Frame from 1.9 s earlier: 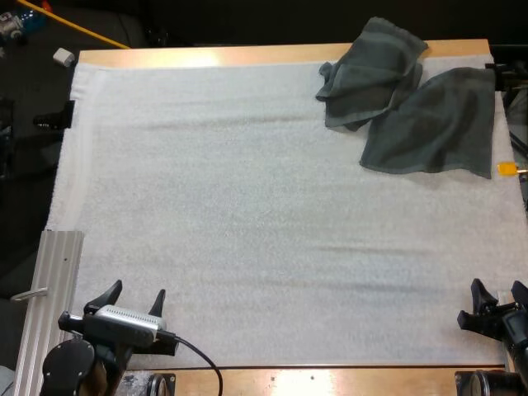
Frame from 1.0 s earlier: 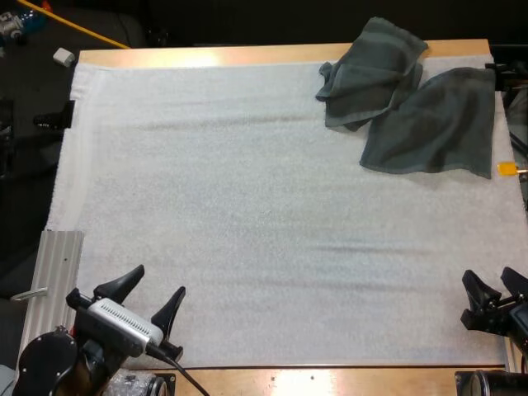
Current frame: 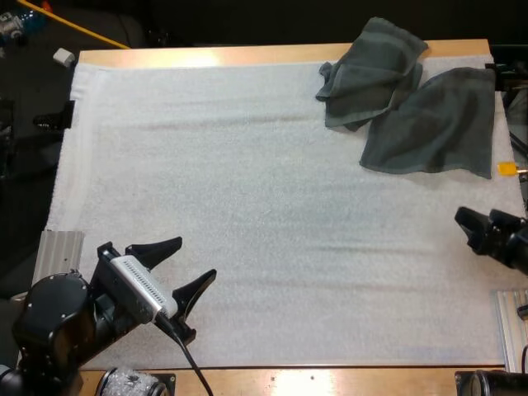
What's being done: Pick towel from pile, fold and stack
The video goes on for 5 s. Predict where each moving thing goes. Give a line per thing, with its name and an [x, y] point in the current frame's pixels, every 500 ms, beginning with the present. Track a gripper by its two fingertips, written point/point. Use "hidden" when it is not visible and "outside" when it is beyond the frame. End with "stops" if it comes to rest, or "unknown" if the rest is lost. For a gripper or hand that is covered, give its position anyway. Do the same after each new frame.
right gripper: [458, 214]/[493, 212] [429, 191]/[449, 181] [400, 168]/[406, 151] [391, 157]/[390, 136] [386, 148]/[382, 126] [387, 140]/[380, 122] [383, 154]/[376, 134] [377, 152]/[371, 138] [375, 130]/[370, 121] [387, 122]/[389, 113] [396, 132]/[404, 123]

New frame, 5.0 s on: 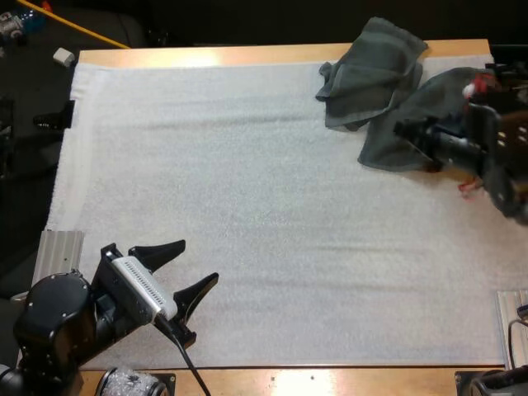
right gripper: [396, 132]/[404, 123] [384, 154]/[378, 134] [373, 149]/[365, 130] [368, 140]/[363, 130] [367, 127]/[365, 120] [376, 117]/[378, 110] [376, 140]/[379, 131] [377, 145]/[378, 136] [379, 151]/[378, 141] [379, 150]/[378, 143] [389, 140]/[390, 132]

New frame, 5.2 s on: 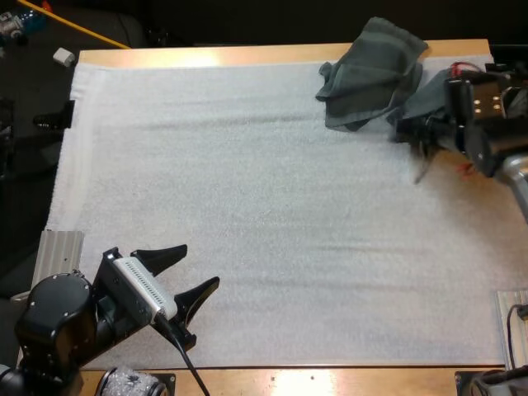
dark grey towel: [439, 117] [389, 174] [356, 225] [326, 249] [317, 246] [317, 246] [316, 245] [316, 245] [314, 236] [307, 207] [307, 212]
left gripper: [186, 247]/[219, 279] [186, 247]/[219, 279] [186, 247]/[219, 279] [186, 247]/[219, 279] [186, 247]/[219, 279] [186, 257]/[218, 287] [186, 265]/[217, 294] stops
right gripper: [395, 134]/[397, 126] [399, 158]/[403, 150] [342, 248]/[344, 241] [291, 236]/[295, 230] [253, 201]/[262, 181] [283, 239]/[295, 219] [300, 263]/[313, 246] [302, 270]/[314, 257] [302, 262]/[304, 256] [290, 235]/[289, 229] [289, 240]/[297, 225]

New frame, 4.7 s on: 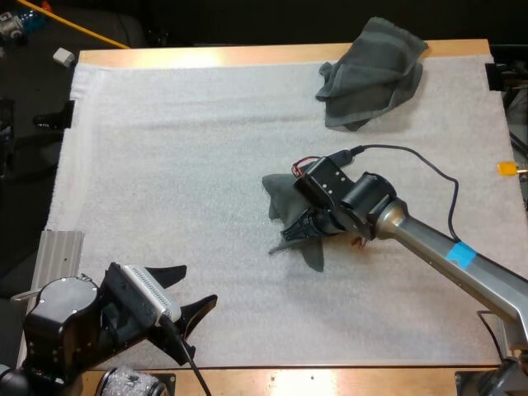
dark grey towel: [307, 211] [307, 212] [307, 212] [307, 212] [306, 210] [301, 194] [293, 164] [287, 216] [294, 232] stops
right gripper: [283, 238]/[282, 233] [293, 241]/[306, 220] [287, 273]/[299, 252] [282, 273]/[287, 260] [276, 266]/[275, 261] [268, 233]/[265, 226] [262, 206]/[257, 197] [263, 238]/[259, 231] [268, 256]/[266, 249] [276, 257]/[283, 241] [282, 263]/[295, 239]

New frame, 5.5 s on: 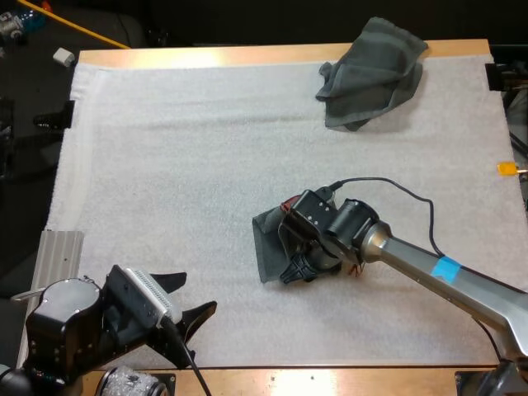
dark grey towel: [296, 233] [296, 233] [296, 233] [296, 233] [296, 233] [296, 233] [296, 233] [296, 233] [296, 233] [289, 230] [280, 184]
right gripper: [282, 280]/[296, 257] [280, 279]/[291, 262] [279, 279]/[285, 268] [285, 246]/[295, 232] [291, 214]/[304, 196] [289, 217]/[305, 197] [283, 259]/[299, 238] [287, 270]/[297, 255] [285, 269]/[287, 263] [273, 241]/[272, 235] [262, 199]/[260, 192]

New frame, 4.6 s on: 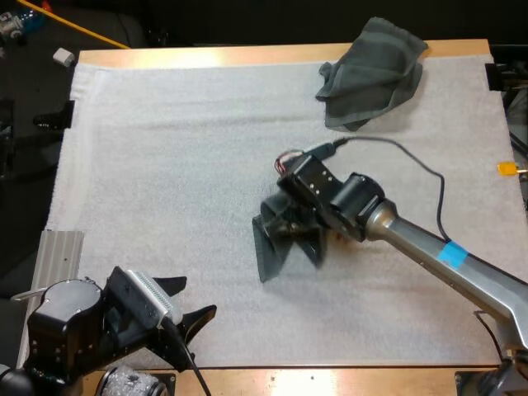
dark grey towel: [287, 229] [278, 173] [281, 200] [283, 214] [285, 215] [286, 215] [286, 215] [286, 215] [287, 214] [288, 212] [289, 210]
right gripper: [270, 233]/[268, 228] [260, 190]/[257, 183] [253, 241]/[250, 234] [246, 258]/[253, 239] [240, 261]/[253, 239] [244, 262]/[246, 253] [244, 255]/[241, 249] [239, 253]/[243, 240] [234, 250]/[244, 230] [232, 229]/[235, 215] [231, 208]/[227, 200]

